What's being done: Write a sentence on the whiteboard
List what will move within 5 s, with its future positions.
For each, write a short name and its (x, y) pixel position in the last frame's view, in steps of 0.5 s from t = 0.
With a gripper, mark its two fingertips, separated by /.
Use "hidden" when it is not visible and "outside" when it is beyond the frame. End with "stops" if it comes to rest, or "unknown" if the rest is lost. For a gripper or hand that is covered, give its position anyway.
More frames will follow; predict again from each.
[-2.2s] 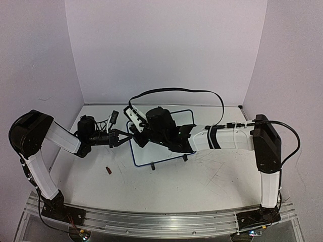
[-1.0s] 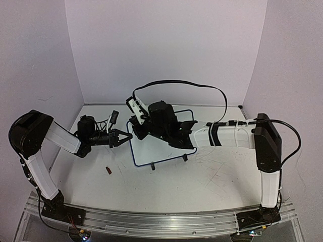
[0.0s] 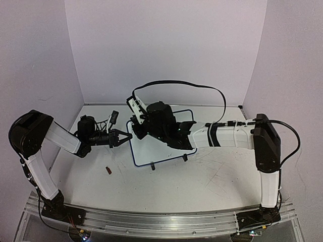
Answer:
whiteboard marker: (133, 125) (134, 128) (134, 128) hidden (134, 127) (136, 128) (136, 128) (136, 129) (138, 130) hidden hidden
right gripper: (133, 125)/(135, 123) (133, 128)/(135, 126) (133, 127)/(135, 125) (131, 125)/(134, 123) (132, 126)/(135, 124) (135, 128)/(138, 126) (135, 128)/(138, 126) (135, 129)/(137, 127) (138, 129)/(140, 127) (141, 120)/(144, 119) (137, 123)/(140, 122)

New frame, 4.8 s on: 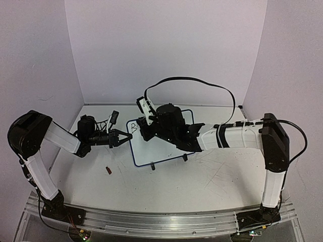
right gripper: (138, 123)/(141, 121) (137, 124)/(140, 123) (138, 127)/(140, 125) (138, 130)/(141, 128) (139, 130)/(141, 128) (139, 126)/(141, 124) (141, 124)/(143, 123) (143, 119)/(146, 117) (142, 119)/(145, 117) (141, 121)/(144, 119) (142, 125)/(144, 123)

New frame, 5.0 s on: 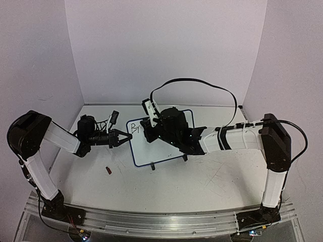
right gripper: (142, 125)/(144, 123) (142, 124)/(145, 122) (142, 124)/(145, 122) (143, 126)/(145, 124) (143, 128)/(145, 126) (145, 122)/(148, 121) (149, 117)/(152, 116) (148, 120)/(151, 118) stops

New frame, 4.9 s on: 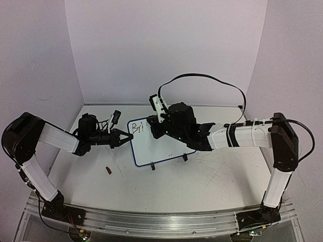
whiteboard marker: hidden hidden (147, 123) (147, 126) (148, 127) (148, 127) (149, 124) (149, 125) (149, 127) (150, 131) (149, 131)
right gripper: (148, 122)/(151, 120) (148, 122)/(151, 120) (146, 122)/(149, 120) (146, 124)/(149, 123) (146, 126)/(149, 125) (147, 126)/(150, 125) (148, 123)/(150, 122) (148, 124)/(151, 123) (148, 126)/(151, 125) (149, 131)/(151, 129) (148, 130)/(150, 128)

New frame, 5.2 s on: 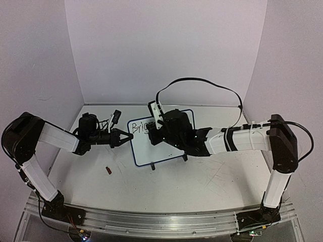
whiteboard marker: (148, 131) hidden hidden hidden (151, 122) (151, 126) (151, 127) (152, 127) (152, 126) hidden hidden
right gripper: (147, 129)/(150, 128) (152, 118)/(155, 117) (150, 116)/(153, 114) (149, 116)/(153, 115) (150, 120)/(152, 118) (150, 125)/(152, 124) (150, 126)/(153, 125) (151, 126)/(153, 124) (151, 125)/(154, 123) (152, 122)/(155, 121) (154, 118)/(157, 117)

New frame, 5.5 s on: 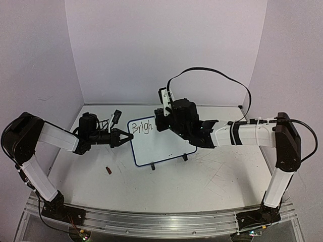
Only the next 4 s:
whiteboard marker: hidden (155, 119) (156, 123) (157, 126) hidden (155, 122) (155, 121) (161, 121) hidden
right gripper: (155, 114)/(158, 113) (155, 116)/(158, 115) (155, 122)/(157, 121) (156, 125)/(158, 124) (156, 121)/(159, 120) (154, 119)/(157, 118) (154, 119)/(157, 118) (160, 119)/(163, 118) (163, 108)/(167, 107)

